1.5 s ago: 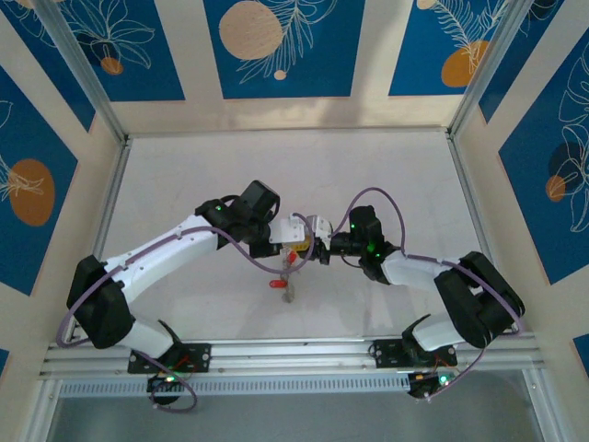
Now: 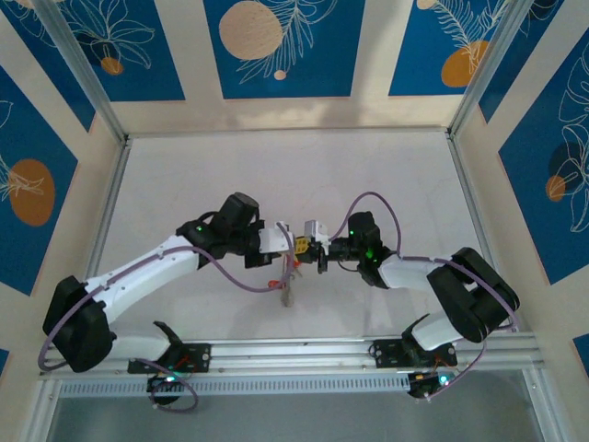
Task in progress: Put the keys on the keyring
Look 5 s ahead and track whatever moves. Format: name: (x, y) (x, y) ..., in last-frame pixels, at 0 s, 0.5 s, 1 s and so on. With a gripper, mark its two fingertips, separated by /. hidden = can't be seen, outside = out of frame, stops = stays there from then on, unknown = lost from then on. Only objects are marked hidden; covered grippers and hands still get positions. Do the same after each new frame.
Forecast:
large metal keyring: (288, 274) (290, 281) (288, 284) (288, 282) (289, 273) (290, 264) (289, 262) (288, 268) (286, 270) stops
robot's right gripper: (288, 248)/(288, 248) (290, 250)/(290, 249) (290, 253)/(290, 252) (289, 252)/(289, 252) (290, 248)/(291, 247) (291, 250)/(291, 248) (293, 254)/(294, 247) (296, 249)/(297, 238) (290, 251)/(290, 242) (291, 246)/(291, 246) (294, 247)/(294, 247)

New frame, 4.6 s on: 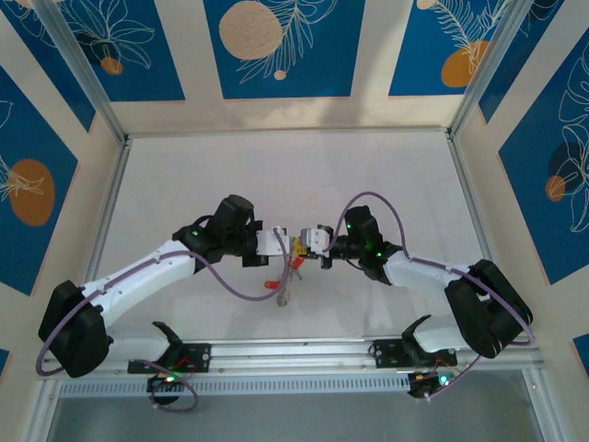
large metal keyring: (286, 272) (286, 274) (295, 279) (308, 286) stops
key with red tag: (272, 285) (272, 291) (274, 296) stops
key with red tag: (296, 265) (298, 267) (310, 271) (326, 275) (326, 275) (326, 275) (326, 277) stops
robot's left gripper: (281, 247)/(281, 247) (281, 249)/(281, 249) (287, 234)/(287, 234) (291, 238)/(293, 251) (327, 263)/(328, 277) (330, 267)/(331, 276) (327, 268)/(327, 271) (328, 265)/(328, 274) (328, 268)/(328, 268) (329, 265)/(330, 273) (328, 268)/(328, 268)
robot's right gripper: (293, 247)/(293, 246) (293, 247)/(293, 247) (294, 250)/(295, 241) (311, 227)/(320, 213) (362, 217)/(374, 222) stops

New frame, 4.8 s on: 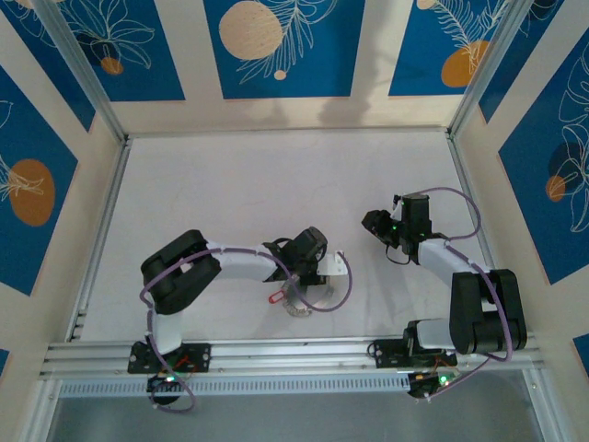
large metal keyring: (307, 287) (303, 291) (296, 288) (291, 287) (290, 287) (288, 290) (288, 287) (288, 284) (287, 281) (286, 279) (288, 276)
key with red tag: (277, 296) (271, 299) (269, 297) (267, 296) (266, 296) (265, 297) (265, 297) (264, 297) (264, 296) stops
key with red tag: (324, 277) (318, 281) (306, 280) (295, 280) (294, 280) (294, 280) (293, 280) (292, 281) (293, 279) (295, 277) (296, 274)
robot's left gripper: (329, 268)/(329, 268) (321, 270)/(321, 270) (306, 259)/(306, 259) (294, 255)/(294, 255) (292, 259)/(292, 259) (291, 260)/(291, 260) (290, 262)/(290, 262) (284, 258)/(284, 258) (282, 257)/(282, 257) (278, 243)/(279, 261) (283, 243)/(287, 261)
robot's right gripper: (365, 219)/(372, 225) (357, 220)/(366, 223) (328, 223)/(337, 218) (314, 244)/(316, 227) (304, 265)/(303, 249) (300, 262)/(299, 254) (297, 263)/(297, 261) (297, 255)/(297, 254) stops

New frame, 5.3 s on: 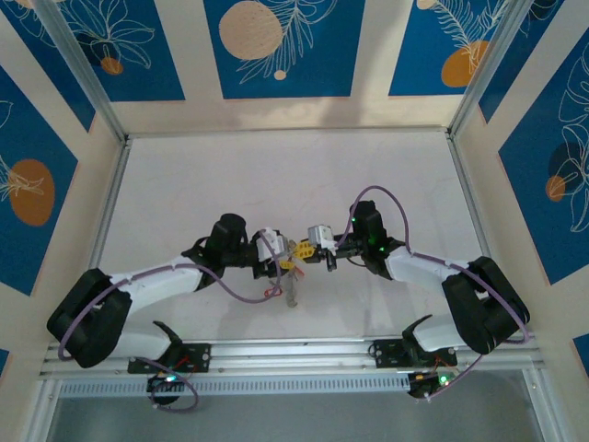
large metal keyring: (291, 274) (292, 274) (293, 274) (288, 263) (283, 250) (296, 219) (329, 207) (313, 216) (298, 225) (286, 232) (286, 232)
key with red tag: (272, 291) (273, 291) (274, 291) (278, 283) (282, 274) (291, 241) (320, 229) (316, 227) (312, 224) stops
key with red tag: (297, 271) (299, 270) (300, 271) (291, 259) (281, 245) (286, 217) (318, 199) (292, 209) (266, 220) (246, 228) (244, 228)
robot's left gripper: (290, 246)/(293, 262) (288, 254)/(289, 257) (285, 252)/(285, 252) (284, 245)/(284, 245) (280, 221)/(280, 221) (291, 187)/(291, 187) (318, 183)/(318, 183) (285, 205)/(285, 205) (259, 224)/(259, 224) (239, 218)/(242, 247) (202, 210)/(229, 228)
robot's right gripper: (294, 253)/(294, 252) (295, 251)/(295, 250) (297, 248)/(297, 248) (294, 251)/(294, 243) (306, 246)/(314, 220) (345, 205)/(375, 189) (362, 196)/(395, 186) (362, 202)/(394, 192) (362, 204)/(393, 198) (366, 206)/(398, 200) (363, 219)/(394, 213)

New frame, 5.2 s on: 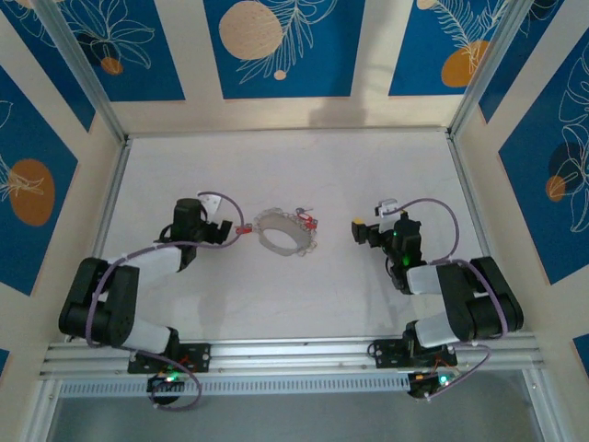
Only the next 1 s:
robot's left gripper: (194, 209)/(224, 221) (179, 214)/(209, 218) (179, 210)/(210, 214)
robot's right gripper: (359, 218)/(389, 210) (370, 203)/(400, 200) (370, 206)/(399, 203)

